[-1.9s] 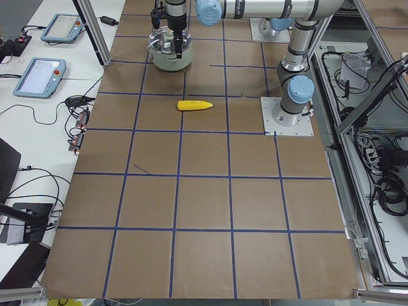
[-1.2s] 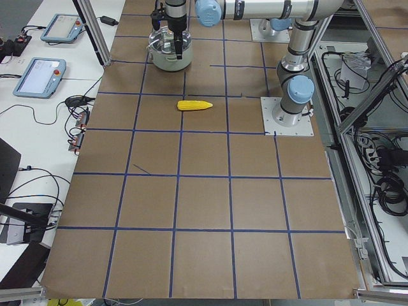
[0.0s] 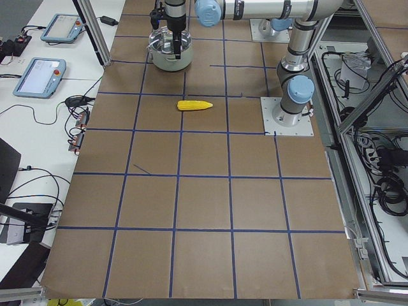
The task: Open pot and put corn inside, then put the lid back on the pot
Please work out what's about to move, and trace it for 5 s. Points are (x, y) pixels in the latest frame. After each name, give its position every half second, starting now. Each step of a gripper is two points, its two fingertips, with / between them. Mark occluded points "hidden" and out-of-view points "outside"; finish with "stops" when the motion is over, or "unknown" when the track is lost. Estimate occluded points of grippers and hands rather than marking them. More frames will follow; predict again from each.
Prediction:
glass pot lid: (170, 39) (170, 39) (170, 39) (170, 39) (170, 39) (170, 39) (170, 39) (170, 39) (169, 38) (166, 30) hidden
robot's right gripper: outside (181, 7)/outside (175, 23)/(175, 14) (175, 29)/(175, 20) (175, 34)/(174, 25) (172, 38)/(172, 29) (171, 39)/(171, 31) (171, 39)/(171, 33) (171, 37)/(171, 33) (168, 28)/(168, 23) (166, 8)/(166, 3)

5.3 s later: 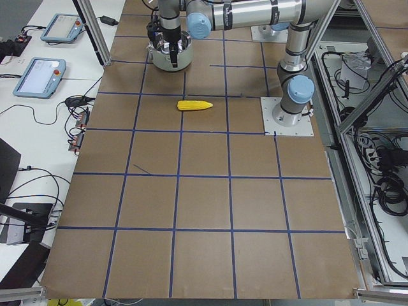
yellow corn cob: (194, 105) (194, 105) (194, 105) (194, 105) (194, 105) (194, 105) (194, 105) (194, 105) (193, 104) (189, 92) (184, 63)
robot's left gripper: (175, 68)/(175, 55) (172, 87)/(172, 74) (173, 97)/(173, 85) (179, 103)/(179, 90) (184, 106)/(184, 94) (187, 110)/(187, 98) (189, 111)/(188, 99) (189, 112)/(188, 100) (187, 109)/(187, 104) (181, 97)/(180, 94) (174, 57)/(174, 55)

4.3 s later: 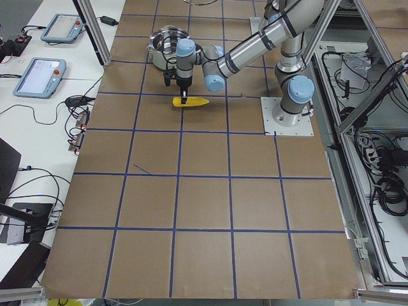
yellow corn cob: (190, 101) (186, 72) (182, 43) (179, 35) (177, 36) (175, 37) (173, 40) (173, 43) (172, 47) stops
robot's left gripper: (183, 104)/(183, 101) (176, 70)/(176, 68) (174, 41)/(173, 39) (175, 34)/(174, 32) (171, 39)/(170, 37) (169, 42)/(168, 40) (168, 44)/(166, 39) (166, 46)/(162, 34) (161, 63)/(160, 49) (175, 65)/(174, 53) (190, 66)/(190, 53)
robot's right gripper: outside outside outside outside outside outside outside outside outside (190, 10)/(190, 6) (186, 21)/(186, 17)

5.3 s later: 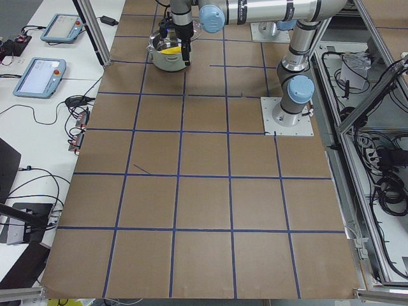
glass pot lid: (182, 30) (178, 32) (174, 34) (170, 36) (170, 37) (170, 39) stops
robot's right gripper: (181, 28)/(182, 23) (175, 30)/(176, 25) (173, 33)/(173, 28) (172, 34)/(173, 29) (172, 35)/(172, 30) (172, 36)/(172, 31) (172, 38)/(173, 33) (172, 39)/(173, 34) (169, 40)/(170, 34) (169, 40)/(170, 33) (167, 35)/(168, 26)

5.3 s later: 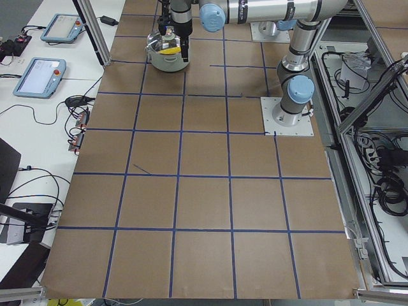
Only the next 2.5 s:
robot's right gripper: (165, 26)/(166, 17) (167, 12)/(167, 3) (174, 0)/outside outside outside outside

